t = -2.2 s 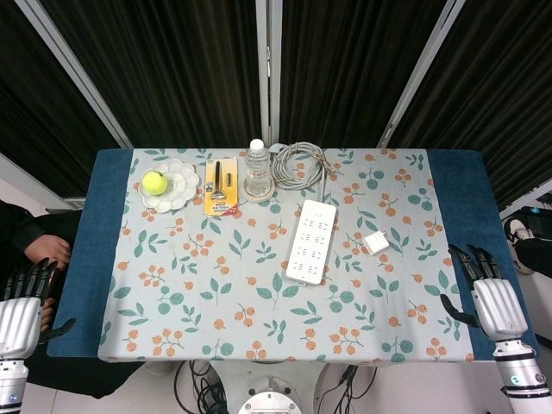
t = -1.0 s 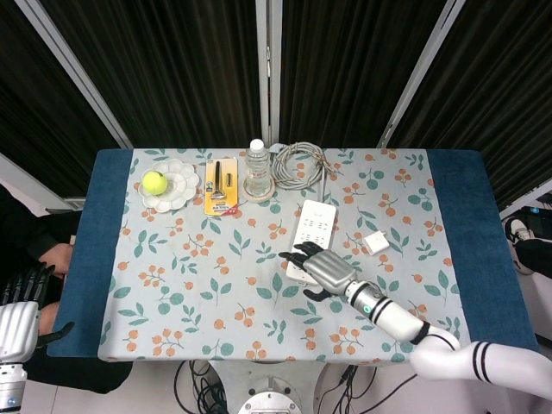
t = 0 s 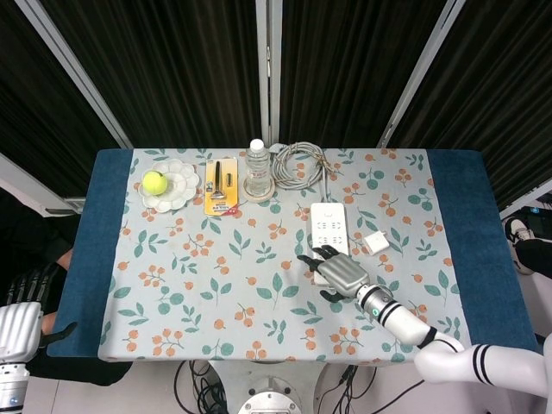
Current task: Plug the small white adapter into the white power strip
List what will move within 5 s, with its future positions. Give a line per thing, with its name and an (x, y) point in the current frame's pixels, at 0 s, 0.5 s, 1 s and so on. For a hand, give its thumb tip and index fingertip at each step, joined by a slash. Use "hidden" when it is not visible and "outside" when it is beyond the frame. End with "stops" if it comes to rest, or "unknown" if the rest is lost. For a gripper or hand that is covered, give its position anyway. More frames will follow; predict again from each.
right robot hand: (321, 292)/(298, 257) (350, 269)/(334, 229) (376, 258)/(370, 235) (377, 256)/(372, 235) (378, 256)/(373, 235) (371, 249)/(367, 231) (371, 249)/(367, 232) (374, 250)/(371, 236) (376, 245)/(373, 232) stops

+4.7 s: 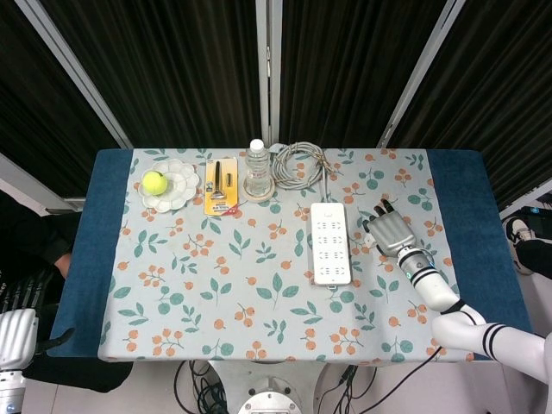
small white adapter: (374, 239) (374, 240) (366, 239) (361, 242) (361, 248) (368, 250) (373, 250) (373, 250) (373, 250) (373, 245) (365, 229)
right robot hand: (378, 246)/(367, 231) (376, 246)/(369, 233) (368, 245)/(366, 232) (364, 248)/(365, 235) (365, 252)/(365, 239) (374, 255)/(373, 241) (382, 260)/(378, 240) (385, 263)/(376, 238) (376, 258)/(370, 240) (376, 251)/(373, 235) (370, 236)/(363, 220)

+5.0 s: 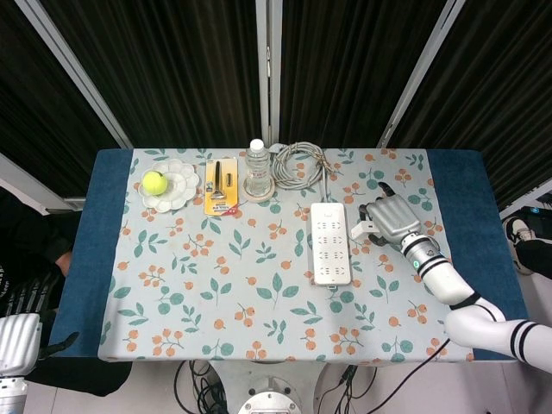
small white adapter: (365, 229) (348, 235) (345, 235) (344, 236) (341, 237) (340, 237) (341, 239) (342, 240) (342, 239) (342, 239) hidden
right robot hand: (370, 236)/(363, 220) (354, 241)/(346, 224) (351, 241)/(344, 226) (349, 242)/(343, 227) (347, 244)/(338, 228) (346, 244)/(338, 228) (347, 246)/(339, 231) (350, 247)/(338, 221) (347, 244)/(337, 221) (337, 234)/(333, 226) (327, 225)/(325, 219)

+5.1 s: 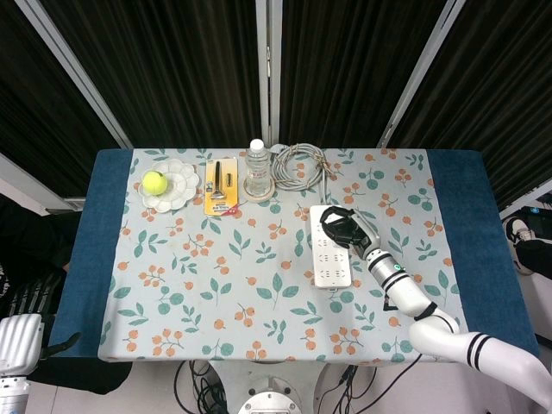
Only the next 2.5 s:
left robot hand: (79, 334)/(60, 280) (78, 336)/(58, 281) (77, 337)/(56, 284) (77, 337)/(56, 284) (73, 332)/(51, 279) (72, 327)/(50, 273)
right robot hand: (324, 227)/(322, 221) (321, 230)/(318, 225) (314, 232)/(311, 227) (314, 235)/(312, 229) (350, 231)/(348, 226) (436, 280)/(436, 229)

